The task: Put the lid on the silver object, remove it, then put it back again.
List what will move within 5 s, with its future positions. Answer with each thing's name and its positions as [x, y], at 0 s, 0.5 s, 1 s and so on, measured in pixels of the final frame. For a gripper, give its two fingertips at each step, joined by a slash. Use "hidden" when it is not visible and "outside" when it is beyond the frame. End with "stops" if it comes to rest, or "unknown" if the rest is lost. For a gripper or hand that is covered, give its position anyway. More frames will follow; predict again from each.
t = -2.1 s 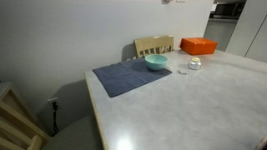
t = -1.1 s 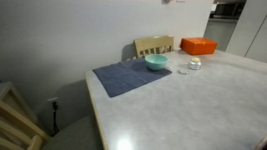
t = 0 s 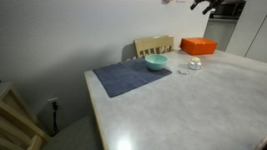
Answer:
gripper: [203, 13]/[192, 9] [210, 21]/[197, 19] [209, 36]/[196, 35] [206, 51]/[194, 51] [205, 60]/[193, 61] [206, 63]/[194, 65] [200, 72]/[189, 76] [196, 68]/[185, 72] [192, 69]/[183, 72] [189, 71]/[180, 74] [188, 71]/[179, 74]

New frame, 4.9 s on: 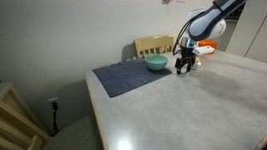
small round lid: [184, 72] [184, 72] [183, 72] [181, 71] [181, 62] [184, 51] [191, 47] [197, 50] [198, 55] stops
gripper: [188, 71]/[179, 74] [187, 70]/[180, 73] [187, 70]/[180, 73] [185, 68]/[178, 71] [185, 59]/[177, 62] [189, 48]/[181, 51] [195, 45]/[187, 46] [201, 49]/[192, 50] [203, 55]/[194, 56] [203, 56]/[193, 57] [202, 54]/[192, 55]

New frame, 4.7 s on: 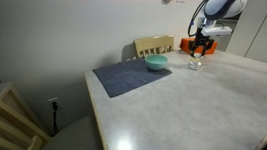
small round lid: [197, 56] [197, 53] [196, 55] [195, 57] [195, 59] [194, 59] [193, 58] [192, 59] stops
gripper: [202, 56]/[193, 56] [201, 53]/[192, 54] [201, 55]/[192, 55] [200, 58]/[191, 59] [199, 58]/[190, 59] [197, 58]/[188, 58] [197, 58]/[188, 58] stops

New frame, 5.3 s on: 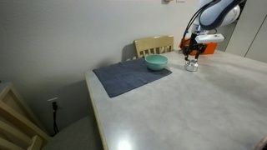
small round lid: [191, 60] [191, 60] [190, 60] [190, 60] [193, 61] [194, 60] [194, 55] [195, 58] [195, 60] stops
gripper: [195, 59]/[187, 60] [194, 59]/[186, 60] [194, 59]/[185, 60] [194, 59]/[185, 60] [197, 60]/[188, 61] [198, 59]/[189, 60] [198, 54]/[189, 55] [199, 56]/[190, 57] [200, 59]/[191, 60] stops

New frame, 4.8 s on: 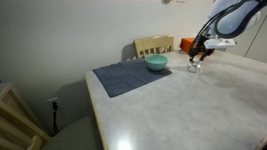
small round lid: [196, 62] [196, 62] [196, 62] [195, 62] [194, 63] [194, 62] [193, 61] [193, 61] stops
gripper: [200, 60]/[191, 61] [200, 60]/[191, 61] [200, 60]/[191, 61] [199, 60]/[190, 61] [199, 60]/[190, 61] [197, 58]/[188, 59] [197, 59]/[188, 60] [196, 60]/[187, 61] stops

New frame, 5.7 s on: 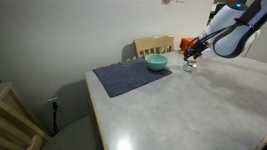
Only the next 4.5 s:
gripper: [193, 58]/[185, 60] [195, 59]/[186, 60] [196, 58]/[187, 59] [197, 55]/[188, 57] [197, 58]/[188, 60] [196, 59]/[187, 61] [197, 59]/[188, 60] [196, 60]/[187, 61] [196, 60]/[186, 61] [199, 58]/[187, 60]

